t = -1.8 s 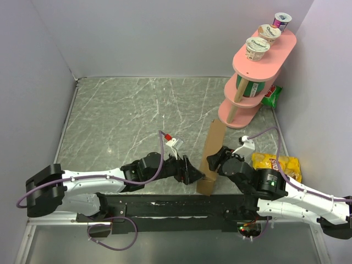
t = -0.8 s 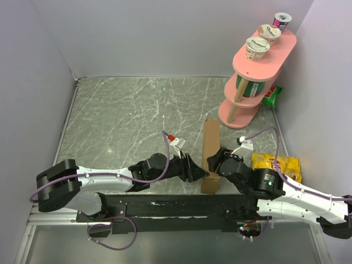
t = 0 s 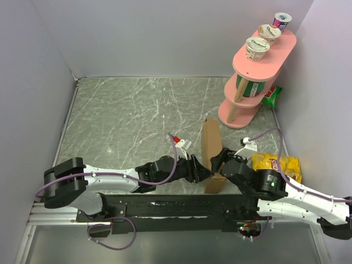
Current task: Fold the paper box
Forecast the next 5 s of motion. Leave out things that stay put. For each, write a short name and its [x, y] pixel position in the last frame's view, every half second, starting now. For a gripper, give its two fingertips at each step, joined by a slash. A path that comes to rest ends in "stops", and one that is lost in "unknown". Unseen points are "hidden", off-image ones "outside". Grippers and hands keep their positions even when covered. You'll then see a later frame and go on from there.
brown cardboard box: [213, 156] [214, 158] [216, 160] [220, 164] [221, 161] [220, 157] [219, 157] [219, 157] [219, 157] [221, 157] [229, 158]
robot's left gripper: [208, 172]/[214, 174] [213, 175]/[221, 179] [216, 175]/[225, 180] [214, 182]/[228, 193] [202, 170]/[216, 184] [197, 154]/[209, 165] [191, 126]/[202, 131] [207, 122]/[215, 126] [212, 126]/[220, 130] [216, 131]/[220, 134] [219, 134]/[222, 136]
robot's right gripper: [211, 159]/[225, 162] [212, 160]/[226, 162] [213, 160]/[228, 162] [210, 162]/[228, 163] [211, 155]/[230, 154] [217, 144]/[237, 146] [219, 119]/[237, 122] [231, 109]/[243, 113] [232, 111]/[241, 114] [229, 114]/[238, 116] [227, 115]/[237, 116]

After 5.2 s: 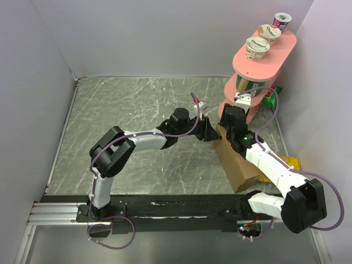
brown cardboard box: [235, 158] [236, 160] [235, 160] [236, 161] [238, 163] [240, 164] [243, 164] [240, 160] [216, 145] [192, 130] [172, 122]
robot's left gripper: [218, 136]/[221, 138] [206, 134]/[210, 136] [200, 126]/[204, 127] [199, 126]/[202, 127] [199, 125]/[202, 127] [195, 123]/[199, 125] [188, 115]/[192, 117] [185, 116]/[189, 118] [169, 111]/[174, 114] [136, 103]/[142, 105] [123, 103]/[131, 104]
robot's right gripper: [226, 116]/[236, 117] [225, 118]/[235, 120] [221, 117]/[231, 117] [218, 118]/[227, 117] [217, 123]/[225, 121] [211, 132]/[228, 126] [225, 137]/[245, 134] [228, 143]/[247, 138] [214, 144]/[227, 138] [183, 119]/[191, 112] [150, 119]/[158, 107]

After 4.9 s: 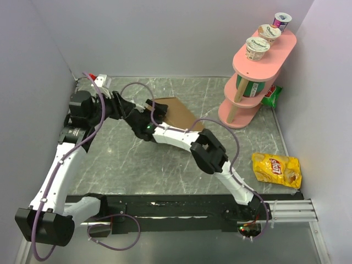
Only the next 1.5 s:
brown cardboard box: [174, 119] [168, 130] stops
robot's left gripper: [127, 103]/[134, 105] [112, 100]/[121, 101] [101, 103]/[117, 104] [92, 107]/[111, 106]
robot's right gripper: [158, 116]/[166, 105] [140, 131]/[150, 119] [154, 149]/[169, 137] [211, 116]/[229, 113]

